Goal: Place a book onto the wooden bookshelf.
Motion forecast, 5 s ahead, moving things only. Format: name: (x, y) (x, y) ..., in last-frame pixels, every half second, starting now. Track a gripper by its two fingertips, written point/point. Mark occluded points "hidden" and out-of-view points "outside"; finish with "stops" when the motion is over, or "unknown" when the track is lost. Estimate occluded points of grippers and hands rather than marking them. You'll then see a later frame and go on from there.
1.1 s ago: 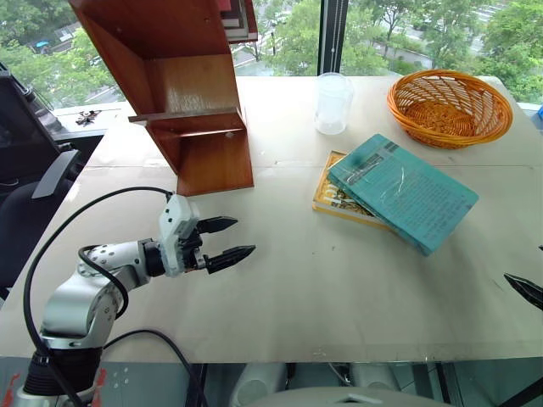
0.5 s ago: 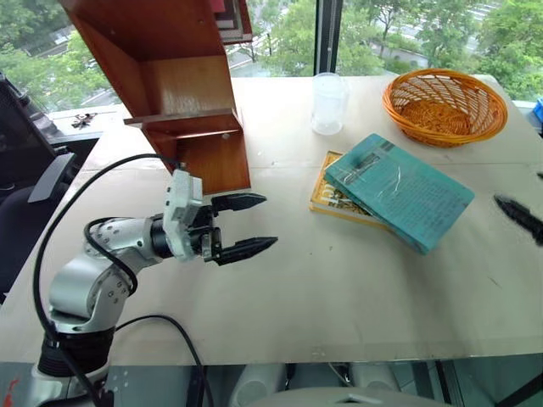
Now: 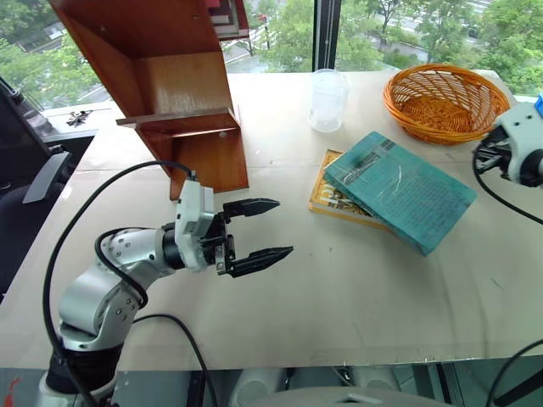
teal hardcover book: (400, 190) (395, 192) (380, 202) (374, 206) (370, 209) (361, 205) (308, 171) (261, 144) (213, 116) (171, 97) (161, 102)
left gripper: (280, 203)/(294, 248) (273, 209)/(290, 252) (285, 212)/(294, 243) (301, 217)/(301, 234) (322, 220)/(315, 226) (346, 211)/(339, 220) (294, 192)/(289, 201) (251, 154)/(249, 164) (208, 116)/(209, 128) (169, 88)/(172, 101) (163, 94)/(163, 109)
right gripper: (473, 153)/(487, 144) (433, 170)/(444, 164) (440, 204)/(454, 184) (465, 239)/(483, 203) (480, 265)/(503, 216) (459, 250)/(484, 201) (438, 219)/(465, 176) (428, 186)/(455, 142) (418, 153)/(446, 109) (407, 129)/(435, 86) (398, 137)/(423, 96)

